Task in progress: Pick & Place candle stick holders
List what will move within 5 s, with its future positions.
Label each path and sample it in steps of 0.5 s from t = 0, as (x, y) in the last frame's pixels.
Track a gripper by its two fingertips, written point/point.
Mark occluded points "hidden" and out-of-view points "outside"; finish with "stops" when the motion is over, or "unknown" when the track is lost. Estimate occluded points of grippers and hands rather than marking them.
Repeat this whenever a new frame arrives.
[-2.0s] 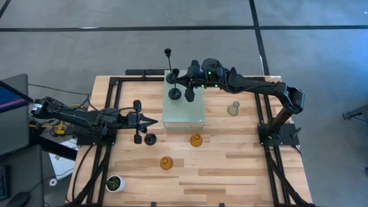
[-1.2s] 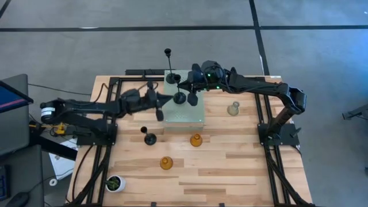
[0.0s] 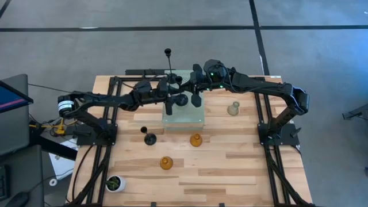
medium black candlestick holder: (181, 91) (180, 91) (178, 88) (172, 84) (171, 83) (171, 83) stops
robot's left gripper: (184, 91)/(185, 95) (184, 93)/(184, 93) (182, 88)/(182, 88) (173, 83)/(173, 83) (174, 83)/(175, 84) (175, 83)/(175, 83) (175, 83)/(175, 83) (176, 84)/(177, 85) (176, 84)/(177, 86) (176, 84)/(177, 87) (172, 81)/(174, 86)
robot's right gripper: (179, 88)/(179, 88) (180, 87)/(181, 87) (198, 81)/(198, 80) (209, 83)/(209, 83) stops

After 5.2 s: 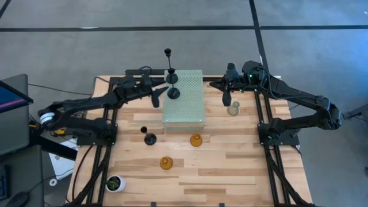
robot's left gripper: (166, 82)/(168, 87) (152, 98)/(152, 100) (146, 111)/(146, 111) (149, 105)/(149, 105) (150, 121)/(150, 121) (143, 134)/(143, 134) (142, 149)/(142, 149) (141, 152)/(141, 152) (142, 146)/(142, 146) (144, 140)/(145, 143) (144, 129)/(149, 137)

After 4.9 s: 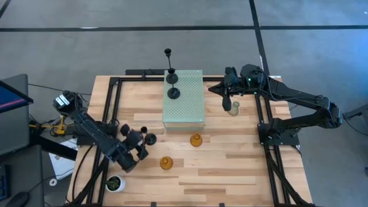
short black candlestick holder: (148, 136) (148, 136) (153, 130) (158, 121) (163, 113) (167, 110) (170, 107) (174, 105) stops
robot's left gripper: (144, 132)/(148, 139) (145, 126)/(151, 132) (148, 133)/(148, 133) (153, 133)/(153, 134) (164, 111)/(164, 112) (172, 100)/(172, 101) (175, 100)/(176, 100) (176, 101)/(176, 101) (173, 99)/(175, 103) (162, 93)/(164, 99) (158, 108)/(159, 110)
robot's right gripper: (208, 90)/(208, 90) (209, 91)/(209, 91) (209, 91)/(209, 91) (209, 92)/(209, 92) (209, 92)/(209, 92) (209, 92)/(209, 92) (209, 92)/(209, 92) (209, 92)/(209, 92) (209, 93)/(209, 93) (210, 94)/(210, 94) (211, 98)/(211, 98)

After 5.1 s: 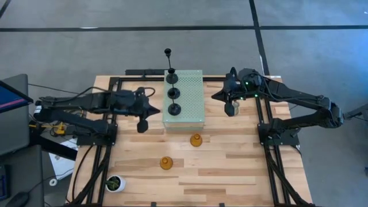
robot's left gripper: (159, 111)/(159, 111) (159, 114)/(159, 114) (158, 119)/(158, 119) stops
robot's right gripper: (211, 97)/(211, 97) (222, 95)/(222, 95) (225, 103)/(225, 103) (213, 134)/(213, 134) (205, 150)/(205, 150) (200, 150)/(200, 150) (202, 144)/(202, 144) (201, 145)/(202, 140) (194, 145)/(199, 134) (191, 139)/(196, 130) (193, 142)/(194, 138)

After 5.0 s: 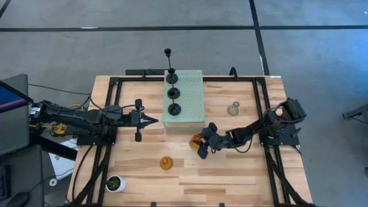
amber glass candle holder: (195, 141) (193, 149) (192, 137) (194, 107) (192, 88) (191, 80) (192, 77) stops
robot's right gripper: (193, 141)/(195, 137) (188, 149)/(190, 144) (186, 141)/(188, 136) (190, 105)/(192, 101) (188, 84)/(190, 80) (188, 74)/(190, 71) (188, 74)/(191, 71) (188, 74)/(191, 70) (188, 74)/(192, 68) (201, 74)/(205, 67) (223, 99)/(226, 95)

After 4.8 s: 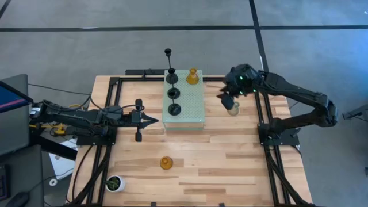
robot's right gripper: (216, 96)/(219, 90) (229, 102)/(232, 99) (235, 118)/(238, 115) (234, 123)/(238, 121) (236, 122)/(240, 120) (231, 117)/(239, 115) (230, 108)/(241, 107) (226, 103)/(237, 102) (229, 103)/(236, 103) (231, 104)/(235, 104) (227, 105)/(231, 104)

